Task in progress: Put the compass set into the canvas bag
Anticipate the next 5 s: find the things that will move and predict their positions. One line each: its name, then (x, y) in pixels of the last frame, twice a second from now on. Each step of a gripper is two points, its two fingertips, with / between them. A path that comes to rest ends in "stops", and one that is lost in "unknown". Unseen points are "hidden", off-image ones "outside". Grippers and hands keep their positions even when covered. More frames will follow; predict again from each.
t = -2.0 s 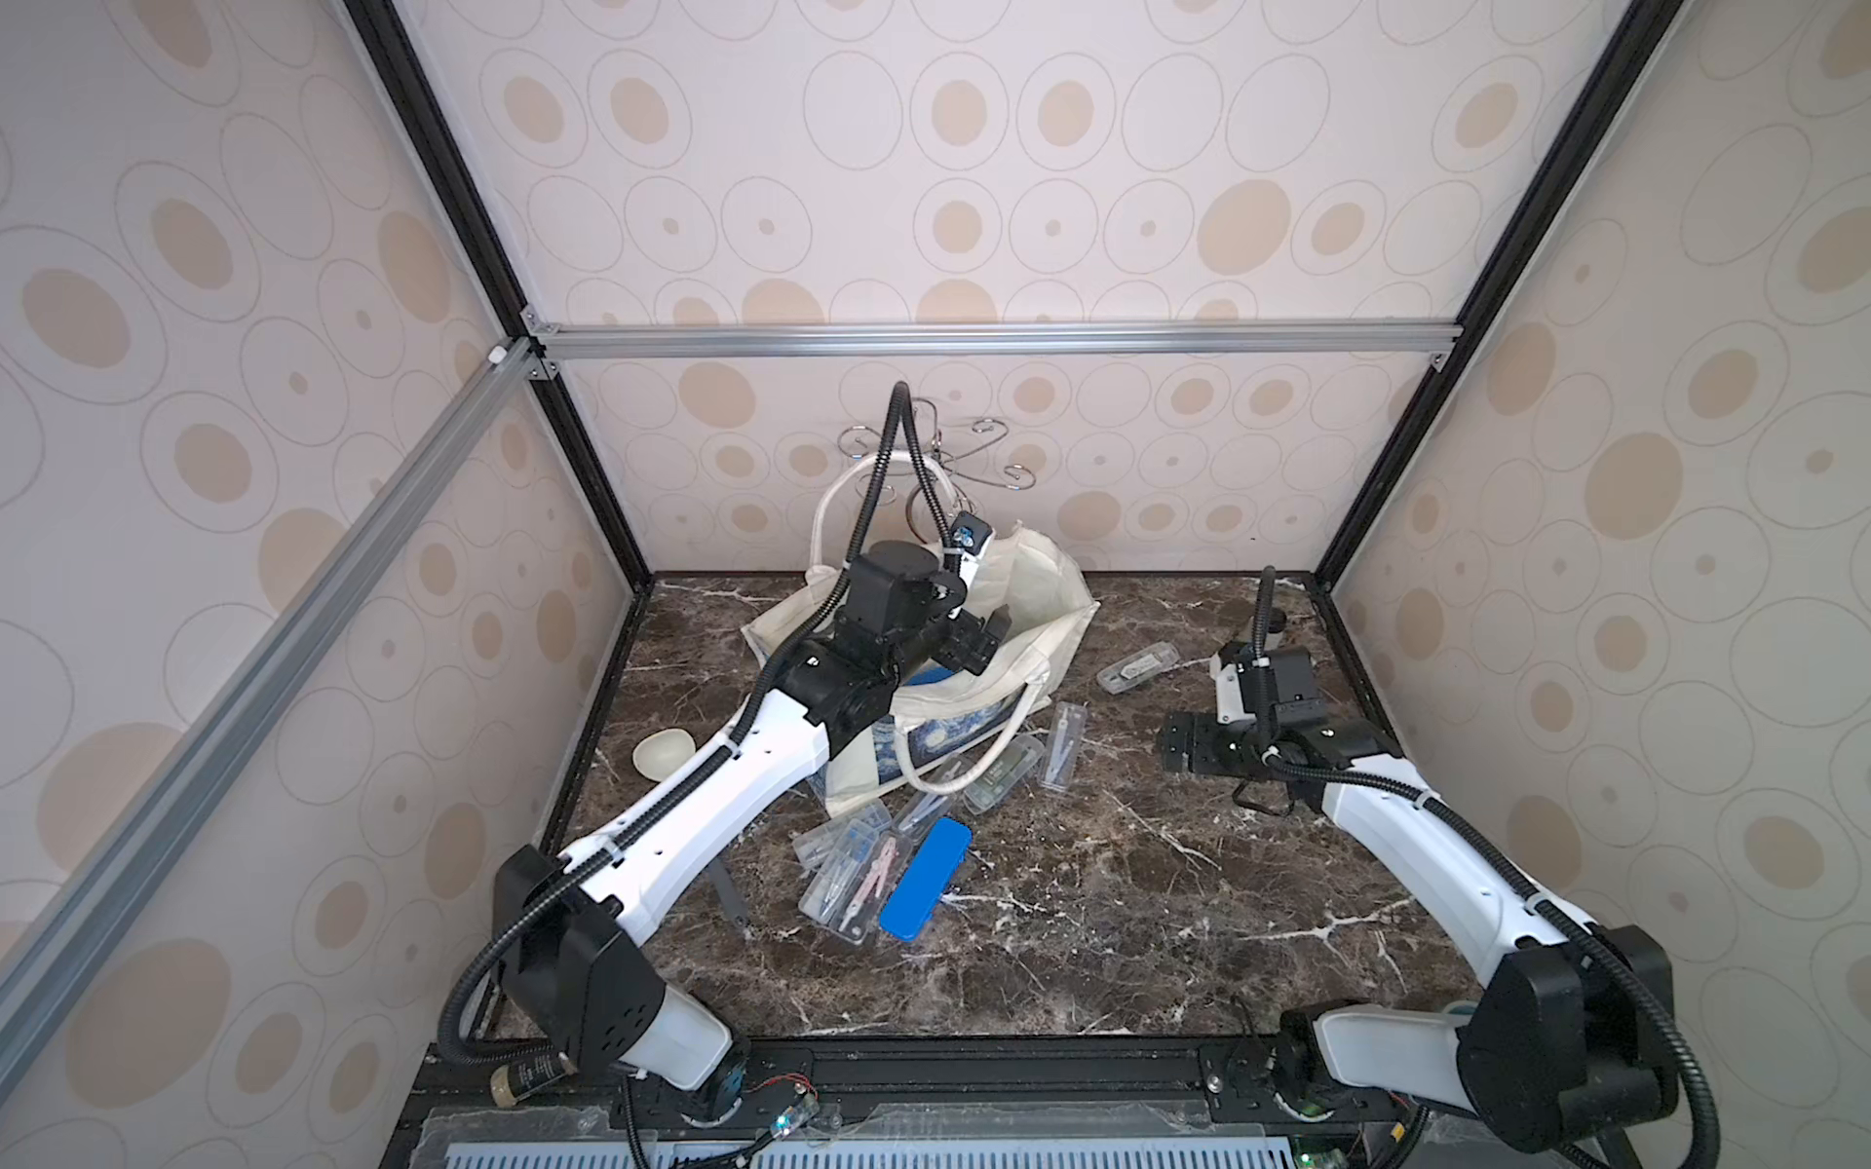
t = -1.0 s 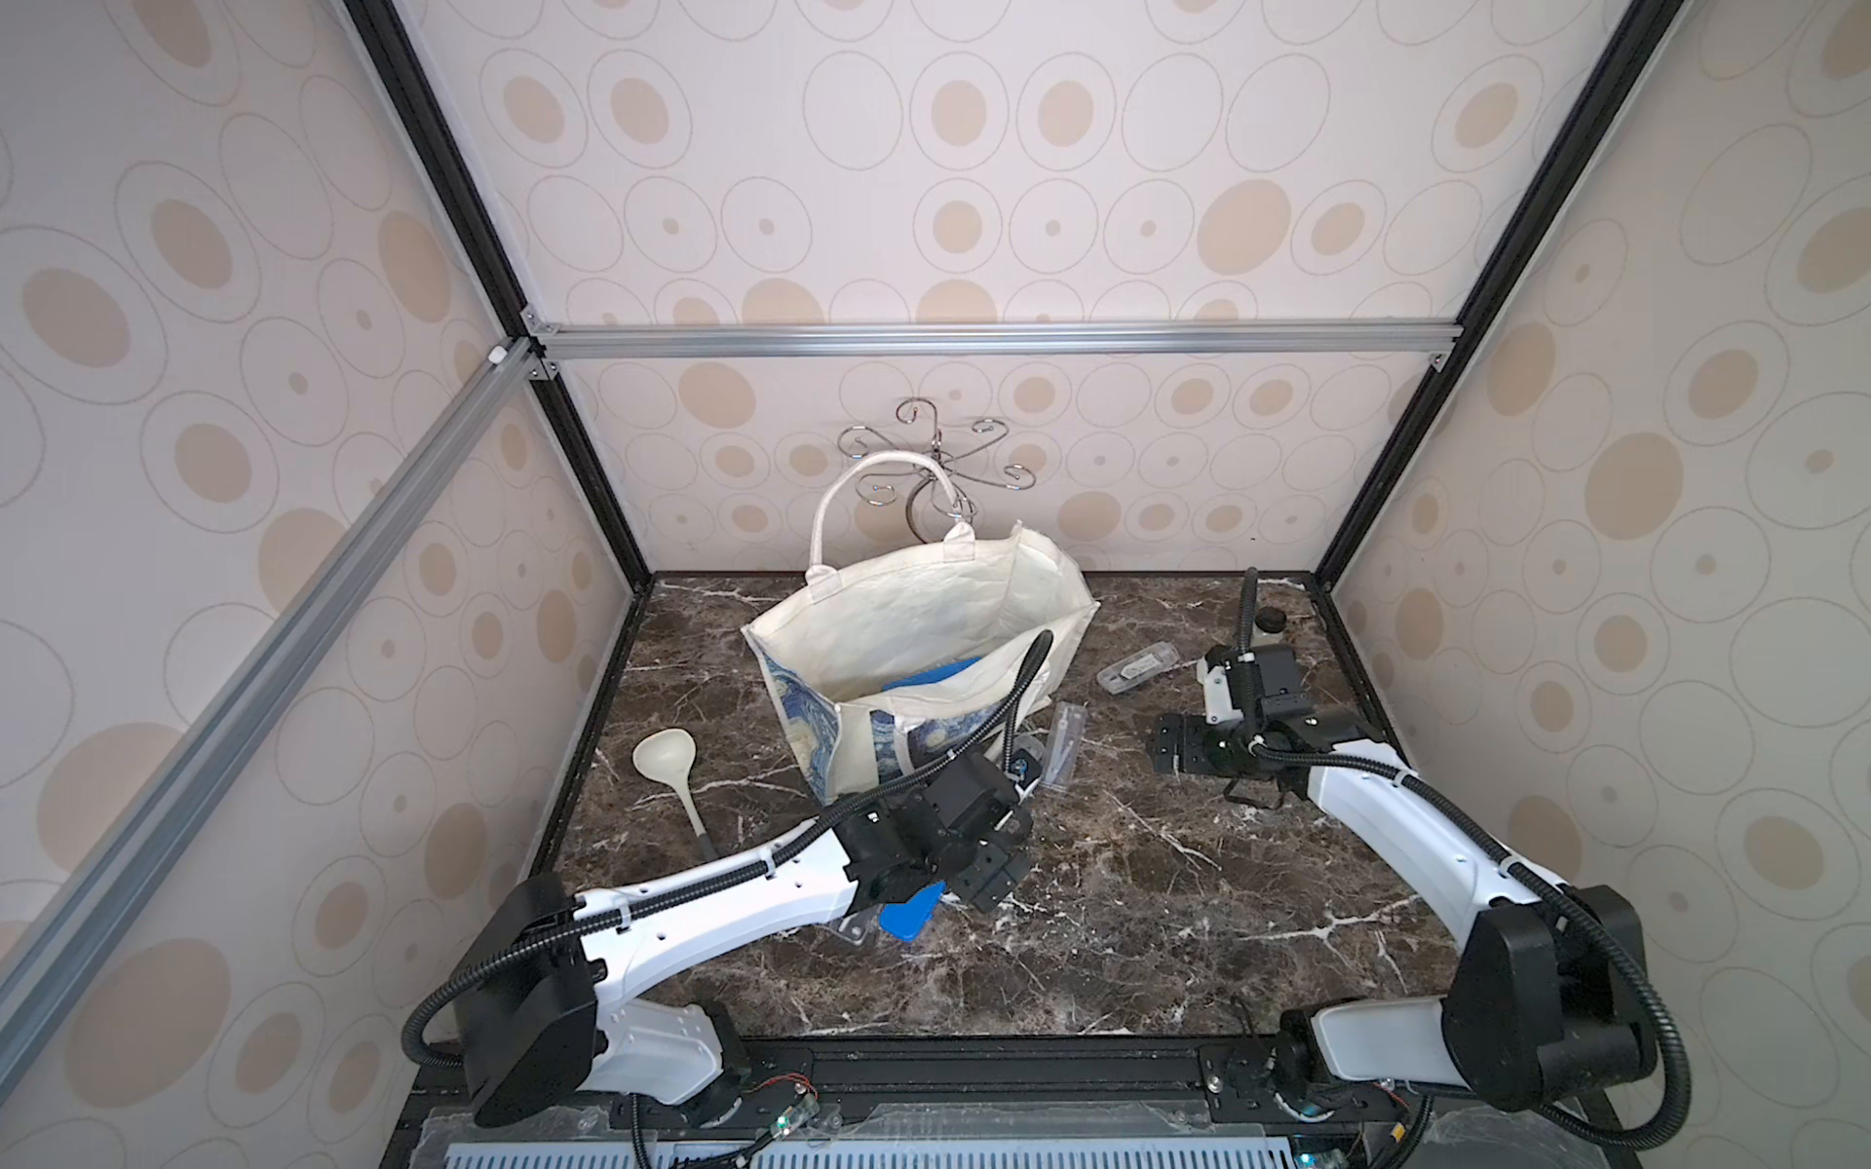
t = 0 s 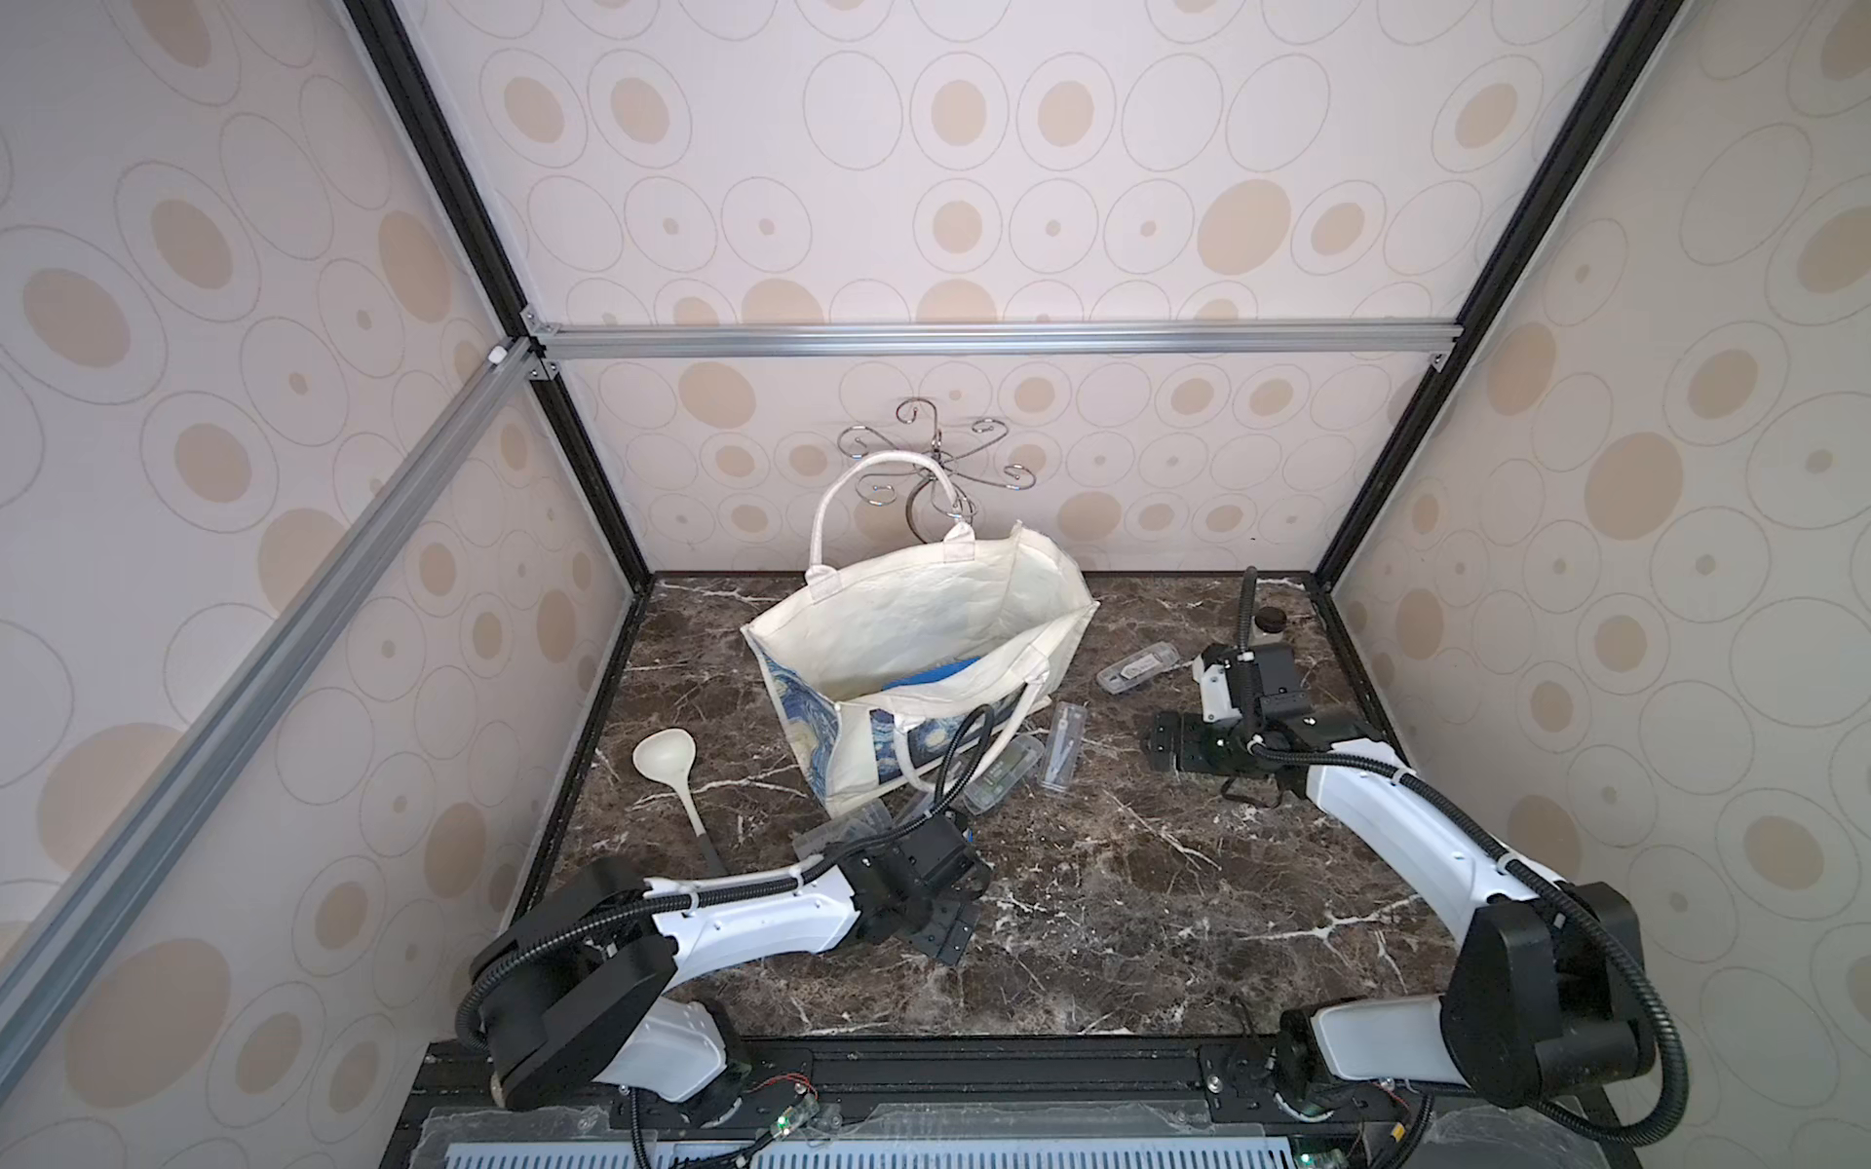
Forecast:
blue compass case: (924, 877) (941, 880) (962, 877) (997, 881) (1042, 822) (1085, 748) (1033, 626) (979, 646) (959, 660) (935, 672) (932, 674)
robot's left gripper: (900, 899)/(965, 928) (929, 886)/(976, 907) (950, 879)/(985, 897) (967, 883)/(998, 906) (999, 852)/(1029, 879) (1044, 748)/(1076, 778) (977, 606)/(1013, 631) (936, 644)/(964, 668) (923, 636)/(962, 668) (928, 588)/(987, 630) (920, 631)/(988, 672)

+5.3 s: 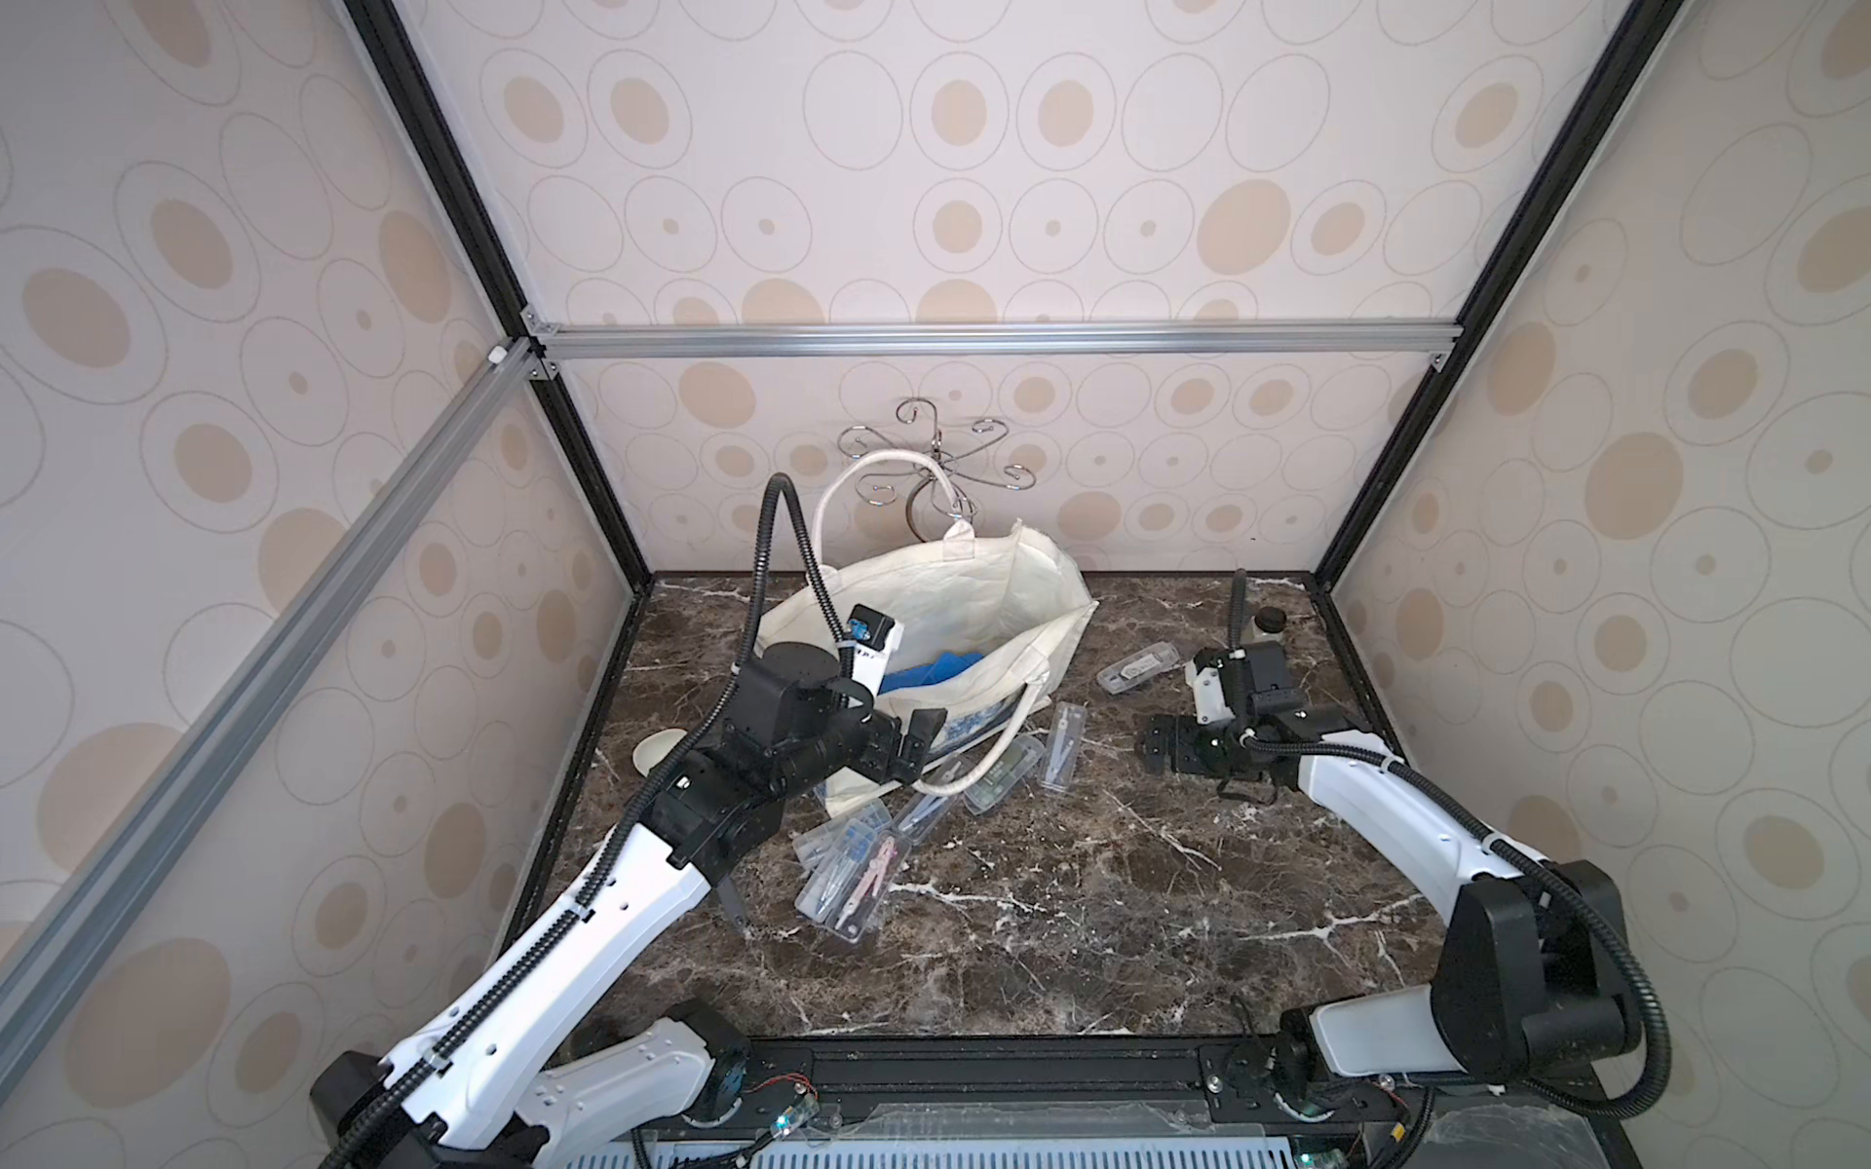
robot's left gripper: (867, 684)/(941, 715) (812, 737)/(890, 760) (768, 699)/(856, 709) (741, 747)/(824, 735) (775, 784)/(851, 767) (792, 795)/(865, 779) (791, 767)/(861, 750) (782, 767)/(852, 749) (779, 770)/(849, 753) stops
robot's right gripper: (1139, 748)/(1203, 754) (1139, 747)/(1203, 753) (1138, 746)/(1202, 752) (1093, 779)/(1146, 759) (995, 883)/(1014, 820) (940, 947)/(924, 872) (902, 934)/(878, 869) (893, 926)/(863, 869) (896, 928)/(864, 872) (892, 928)/(861, 879) (912, 936)/(890, 899)

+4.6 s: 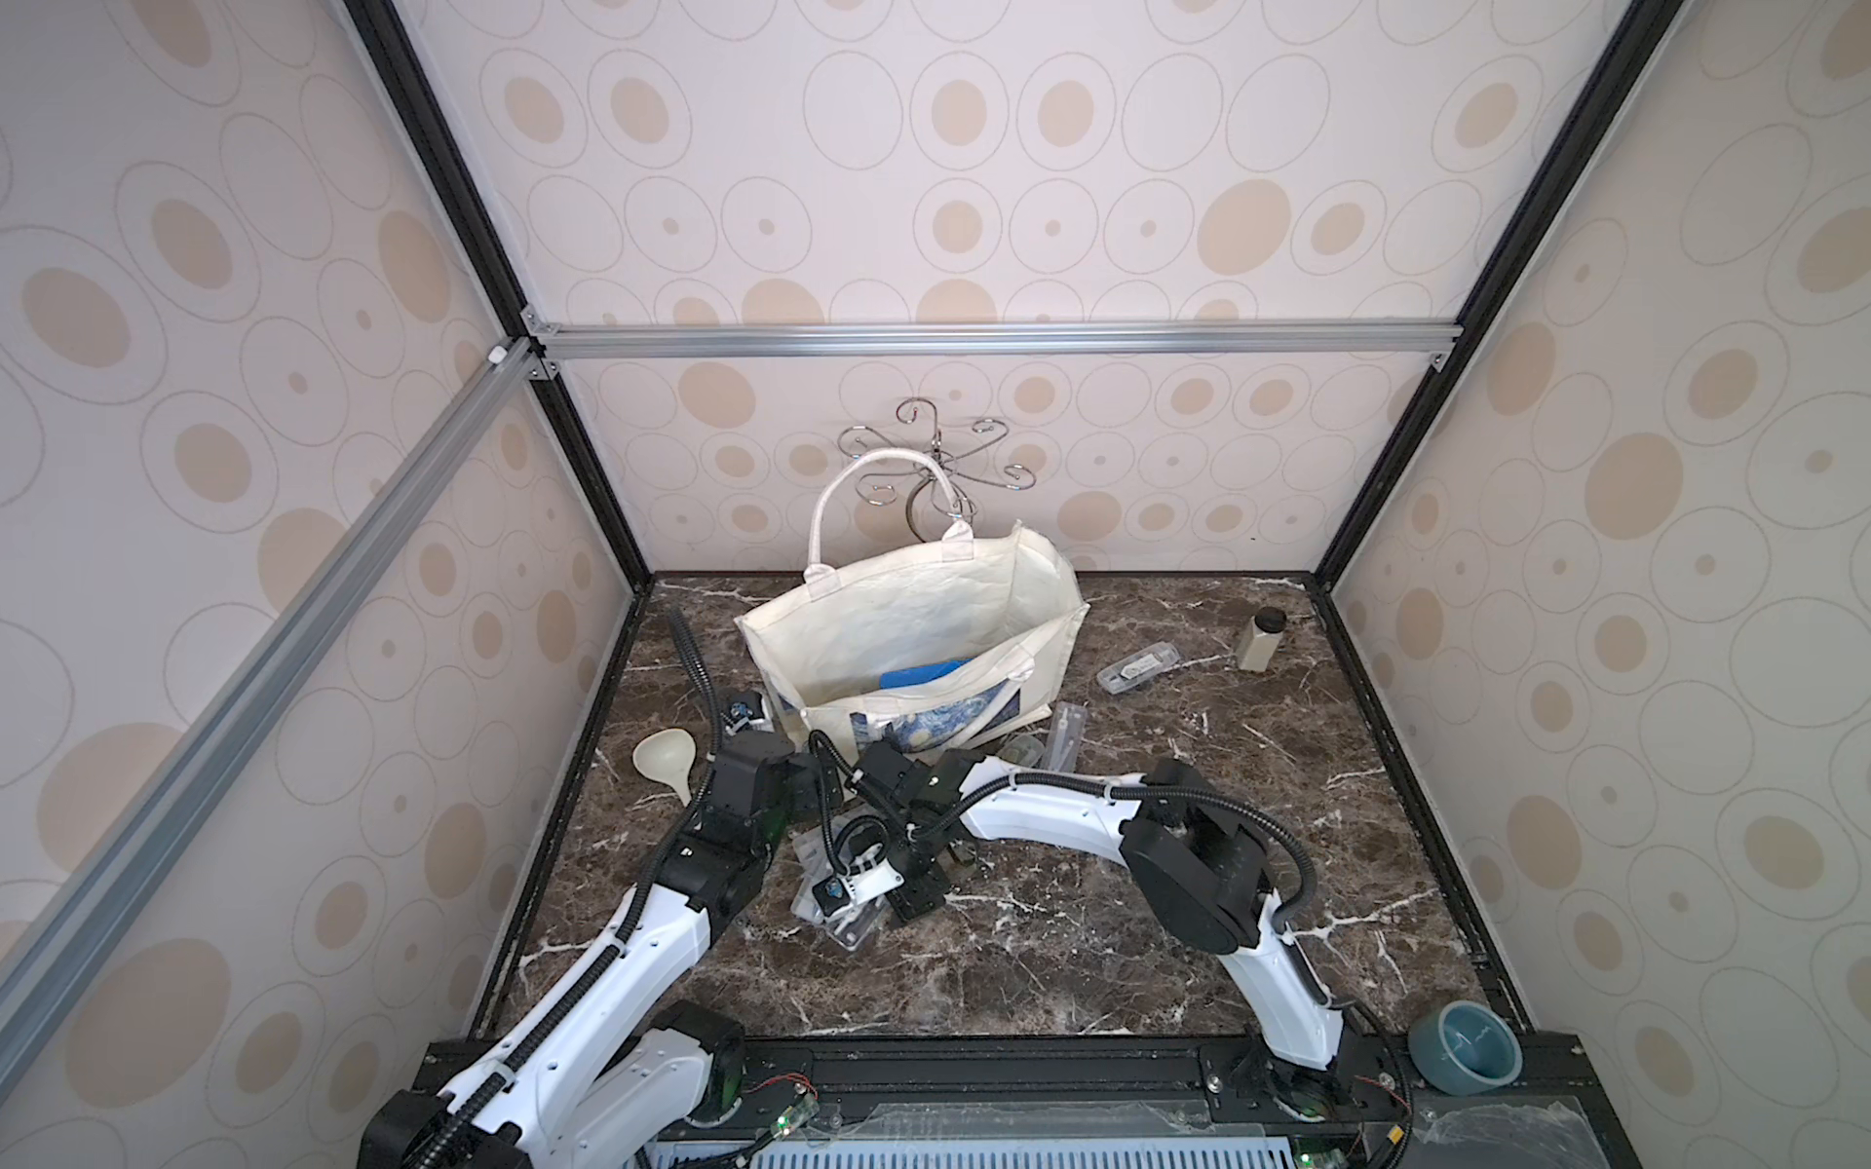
clear case with pink compass: (871, 897) (882, 914) (891, 921) (896, 914) (899, 897) (892, 839) (908, 711) (925, 644) (927, 662) stops
robot's left gripper: (760, 771)/(833, 753) (767, 763)/(839, 746) (767, 758)/(840, 742) (767, 749)/(839, 732) (774, 740)/(847, 728) (766, 697)/(842, 693) (761, 703)/(837, 699) (758, 703)/(834, 699) (763, 716)/(837, 710) (766, 717)/(840, 711) (776, 707)/(851, 704)
robot's right gripper: (895, 930)/(864, 881) (911, 935)/(892, 901) (909, 931)/(895, 900) (916, 924)/(901, 889) (923, 915)/(907, 877) (913, 840)/(899, 801) (927, 719)/(917, 678) (940, 655)/(936, 620) (950, 666)/(947, 632) (944, 663)/(944, 622) (940, 605)/(971, 535)

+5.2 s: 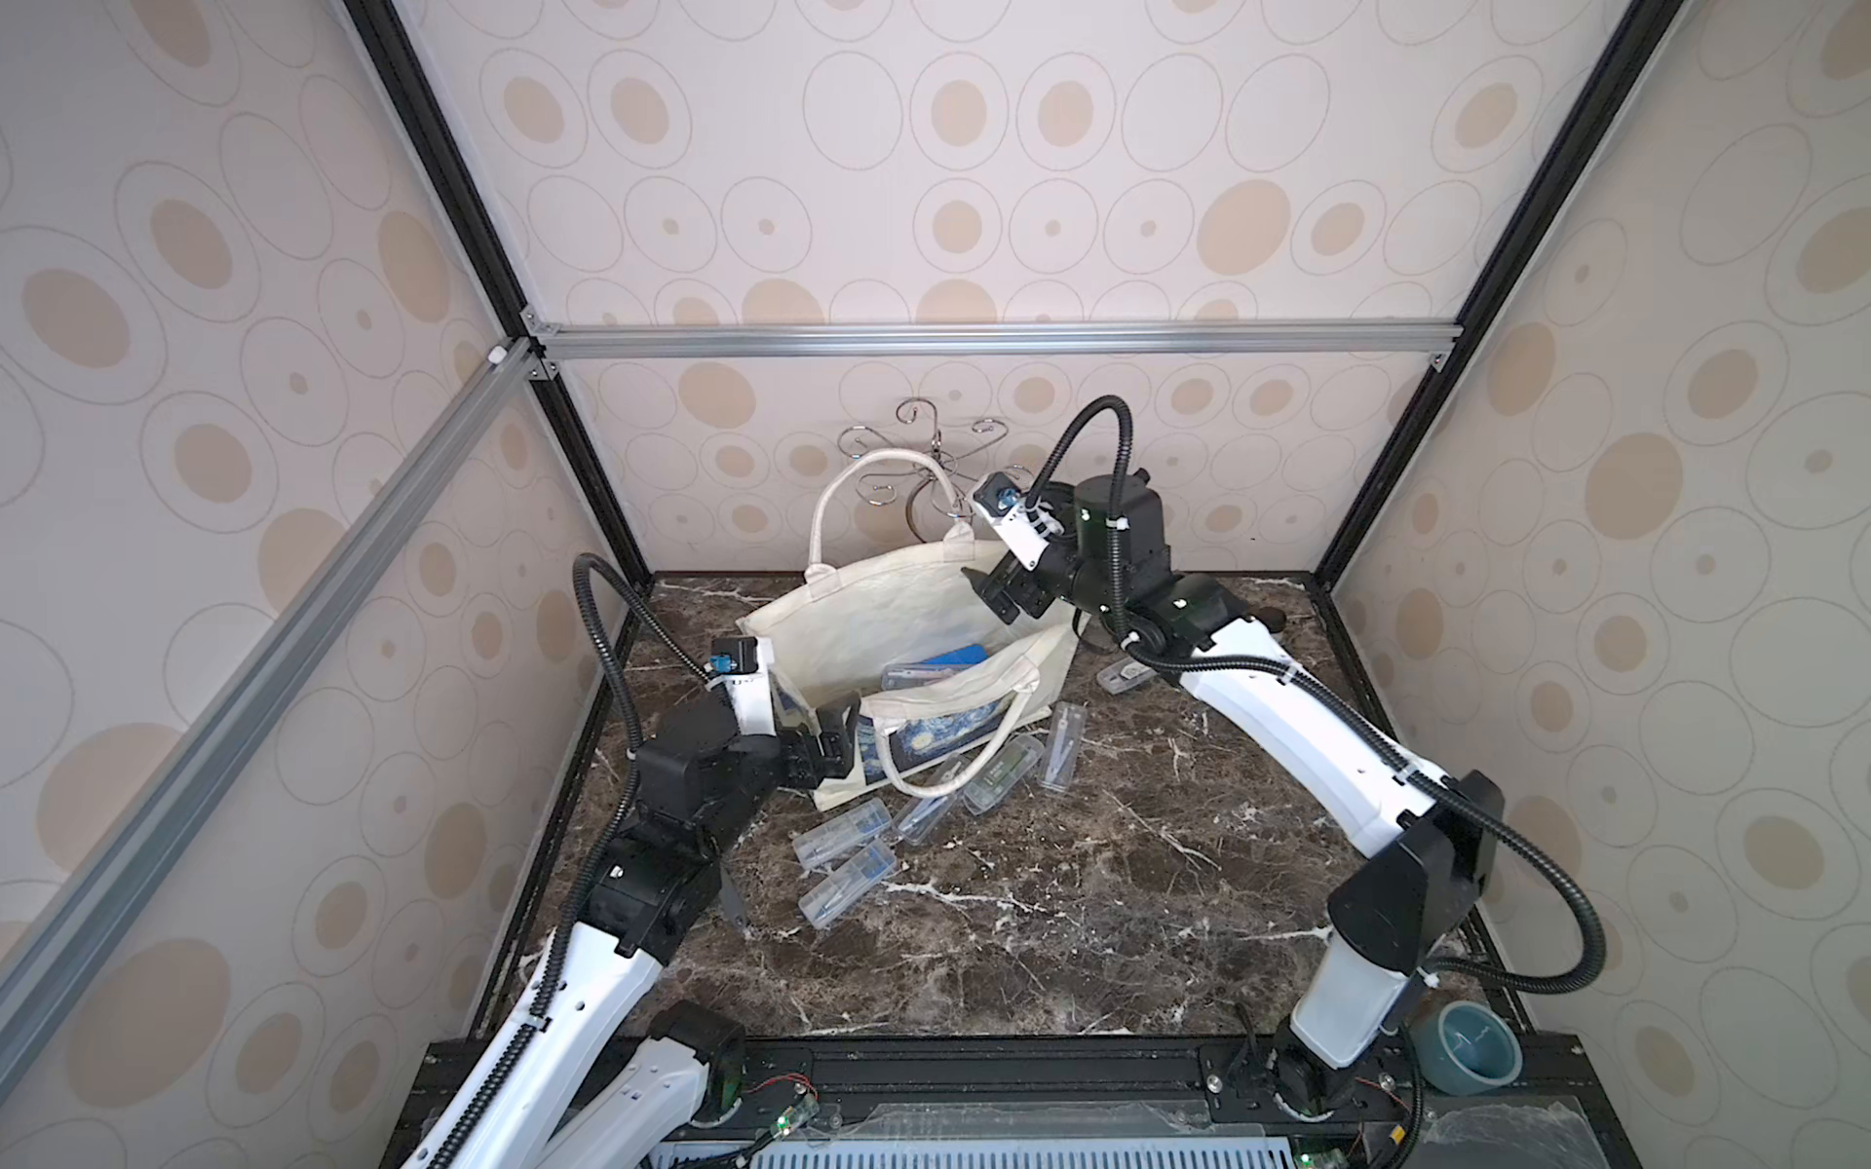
robot's left gripper: (783, 699)/(858, 699) (829, 710)/(904, 723) (922, 783)/(995, 823) (872, 866)/(944, 894) (815, 911)/(888, 909) (794, 895)/(863, 878) (820, 890)/(879, 885) (855, 892)/(901, 893) (875, 886)/(904, 889) (905, 902)/(933, 911) (944, 882)/(971, 896)
robot's right gripper: (968, 568)/(1021, 504) (1112, 615)/(1191, 591) (1124, 690)/(1198, 677) (1129, 715)/(1199, 710) (1120, 724)/(1189, 717) (1108, 734)/(1173, 728) stops

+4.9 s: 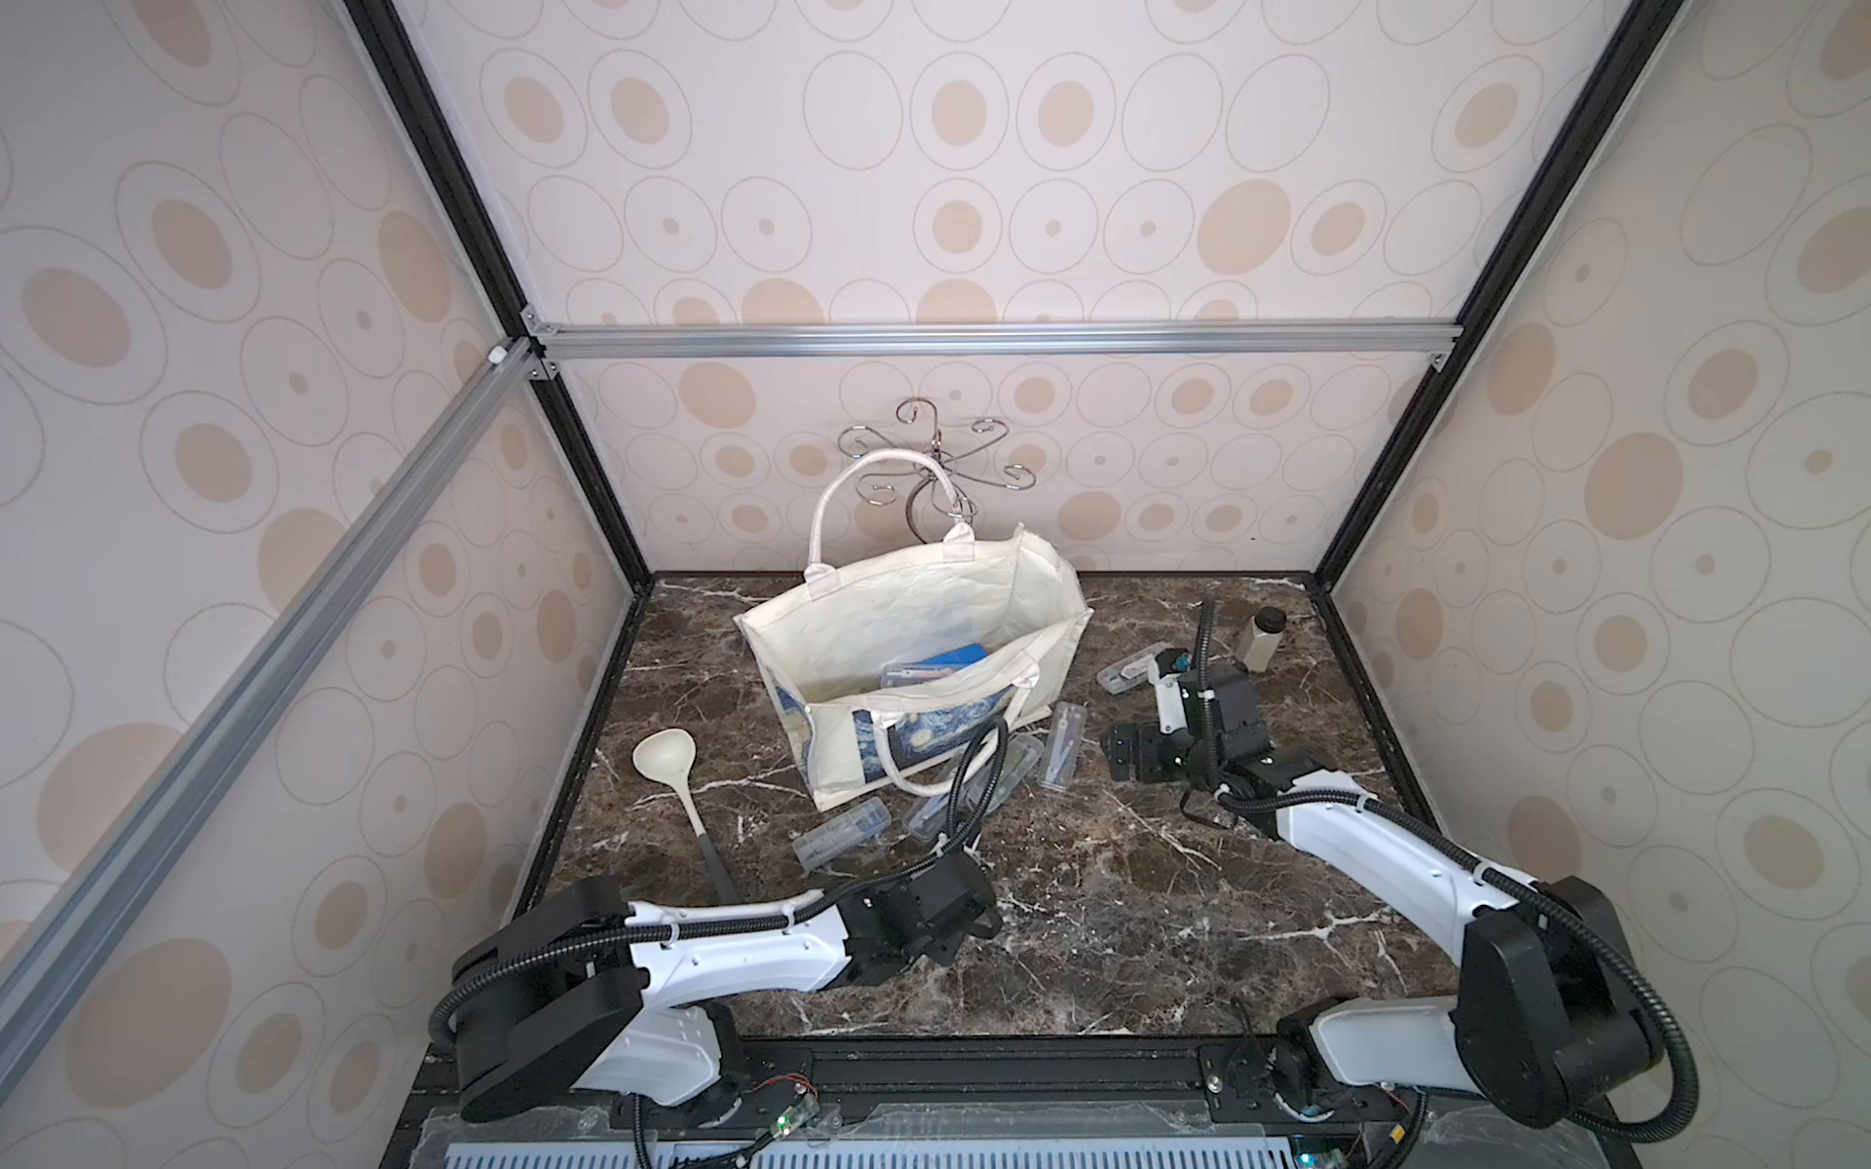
clear case with blue compass: hidden (1029, 789) (1053, 722) (997, 609) (979, 614) hidden hidden hidden hidden (927, 681) (927, 681)
robot's left gripper: (934, 891)/(962, 905) (987, 832)/(1014, 848) (1050, 720)/(1081, 739) (957, 603)/(989, 616) (939, 637)/(964, 654) (945, 647)/(968, 663) (944, 626)/(982, 649) (943, 592)/(1002, 628) (996, 718)/(1046, 766) (920, 856)/(975, 892) (839, 859)/(900, 865)

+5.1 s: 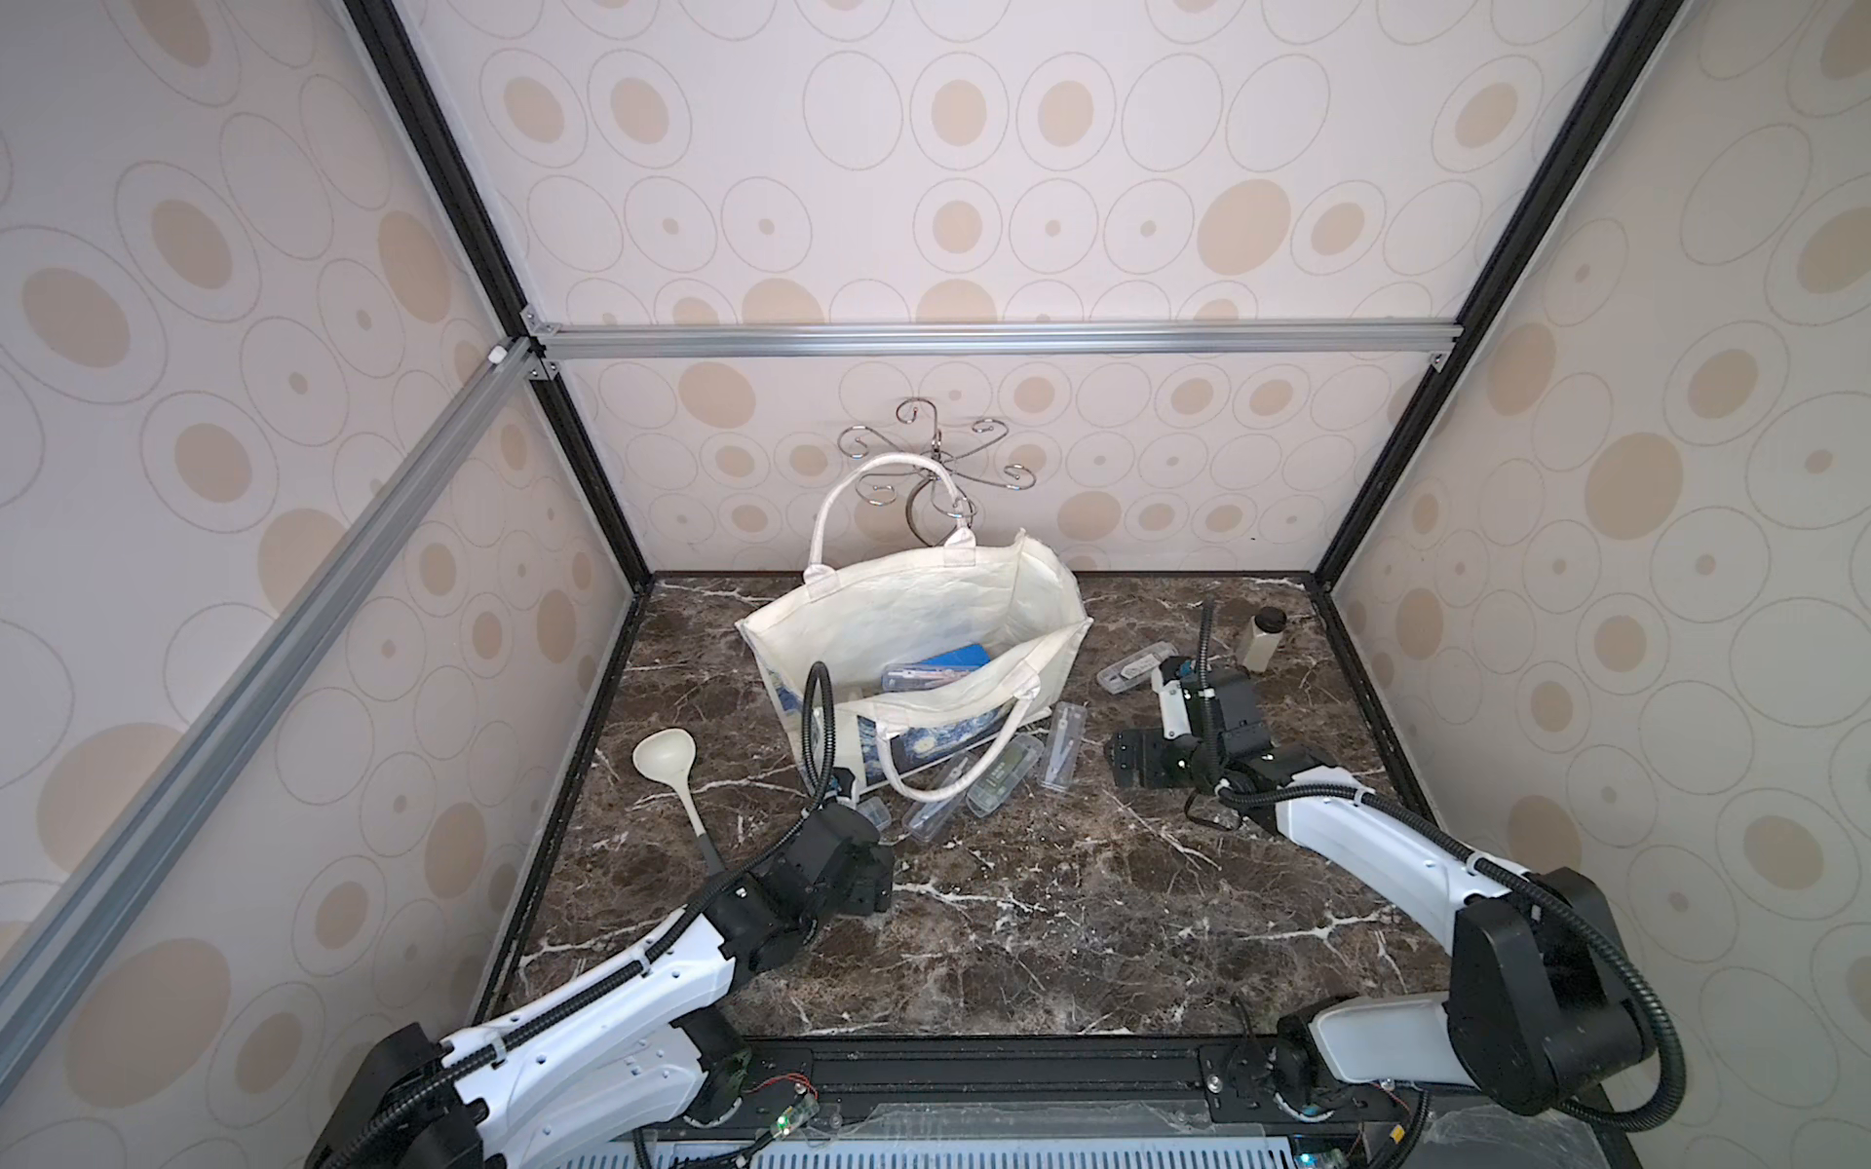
clear compass case: (839, 836) (839, 836) hidden hidden hidden hidden (857, 839) (864, 814) (867, 793) (854, 779) (839, 772)
robot's left gripper: (828, 855)/(889, 857) (807, 826)/(879, 834) (802, 823)/(871, 830) (825, 836)/(886, 840) (830, 846)/(882, 848) (836, 845)/(875, 847) (844, 848)/(874, 850) (851, 831)/(880, 833) (873, 809)/(901, 814) (857, 788)/(886, 792) (822, 763)/(854, 763)

